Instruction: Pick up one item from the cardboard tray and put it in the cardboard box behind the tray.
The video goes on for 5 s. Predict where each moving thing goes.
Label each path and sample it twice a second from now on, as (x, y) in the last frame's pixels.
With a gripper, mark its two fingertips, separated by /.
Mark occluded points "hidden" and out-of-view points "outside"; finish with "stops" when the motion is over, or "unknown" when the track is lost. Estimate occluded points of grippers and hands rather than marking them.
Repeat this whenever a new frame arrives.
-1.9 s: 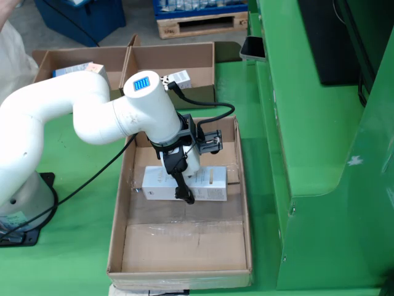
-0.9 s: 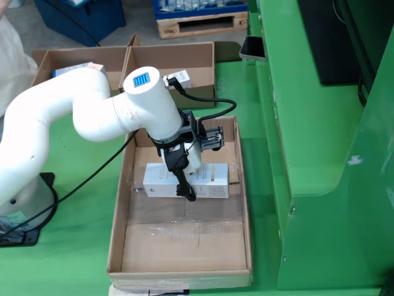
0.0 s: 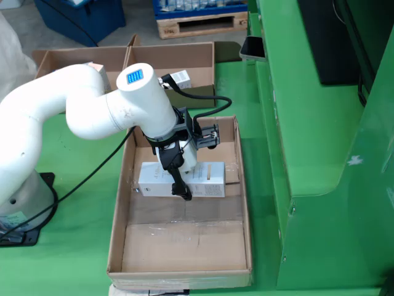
long white product box: (182, 179) (181, 180) (177, 175) (170, 169) (159, 169) (152, 165) (149, 160) (148, 156) (149, 151) (148, 151) (145, 151)
robot's right gripper: (189, 170)/(189, 189) (187, 172)/(188, 191) (187, 165)/(188, 185) (178, 161)/(178, 180) (167, 161)/(166, 181) (162, 156)/(161, 175) (156, 153)/(155, 173) (157, 148)/(156, 168) (157, 145)/(156, 165) (155, 139)/(154, 160) (154, 147)/(153, 167)

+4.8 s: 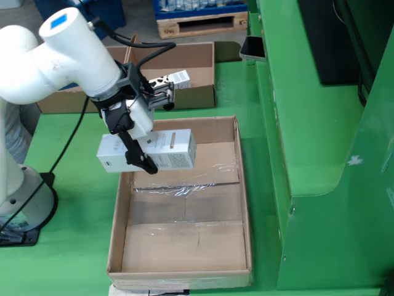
long white product box: (147, 151) (142, 150) (150, 128) (150, 128) (150, 128) (152, 124) (153, 119) (154, 109) (153, 99) (149, 90) (142, 82)
robot's right gripper: (155, 140)/(154, 161) (150, 146)/(149, 166) (159, 122)/(158, 142) (159, 121)/(159, 142) (159, 121)/(159, 142) (159, 121)/(159, 142) (161, 113)/(162, 133) (162, 104)/(164, 124) (157, 96)/(162, 114) (155, 86)/(161, 103) (149, 76)/(156, 93)

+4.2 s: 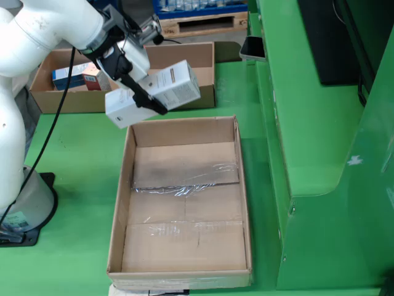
long white product box: (153, 94) (146, 87) (140, 79) (131, 71) (113, 63) (92, 59) (82, 61) (76, 55) (69, 51) (62, 47) (54, 44)
robot's right gripper: (156, 92)/(161, 110) (152, 82)/(159, 99) (146, 74)/(154, 90) (133, 68)/(143, 83) (115, 61)/(126, 75) (95, 58)/(107, 71) (81, 61)/(94, 72) (75, 56)/(89, 66) (65, 53)/(82, 62) (57, 50)/(75, 56) (50, 47)/(68, 53)

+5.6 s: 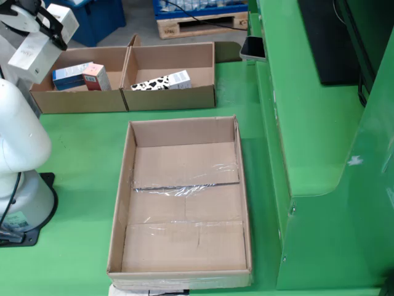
long white product box: (43, 43) (33, 45) (28, 46) (28, 46) (28, 46) (28, 46) (28, 46) (28, 46) (27, 45) (28, 44) (33, 43)
robot's right gripper: (37, 48)/(56, 52) (26, 50)/(46, 54) (19, 51)/(40, 54) (19, 51)/(40, 54) (19, 51)/(39, 54) (19, 51)/(39, 54) (19, 51)/(39, 54) (19, 51)/(39, 54) (18, 51)/(39, 53) (19, 50)/(39, 52) (23, 48)/(44, 50)

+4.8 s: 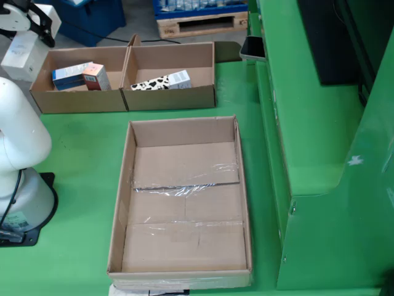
long white product box: (31, 43) (37, 43) (41, 41) (45, 44) (47, 42) (49, 34) (51, 26) (55, 20) (64, 15) (71, 10) (74, 8)
robot's right gripper: (22, 48)/(43, 50) (28, 48)/(49, 50) (33, 46)/(54, 47) (35, 44)/(56, 45) (41, 57)/(61, 57) (37, 32)/(58, 32) (38, 27)/(59, 25) (41, 20)/(62, 18) (51, 14)/(71, 12) (60, 5)/(79, 2) (63, 3)/(82, 1)

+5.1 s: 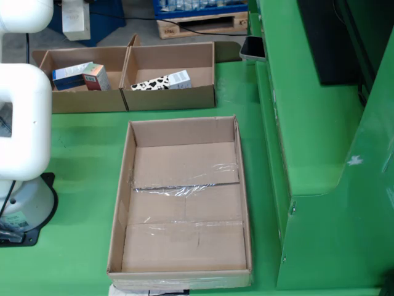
long white product box: (75, 8) (75, 8) (75, 8) (81, 9) (103, 9) (116, 4) (125, 4) (131, 4) stops
robot's right gripper: (63, 3)/(82, 1) (63, 3)/(82, 1) (63, 3)/(82, 1) (65, 3)/outside (94, 2)/outside outside outside outside outside outside outside

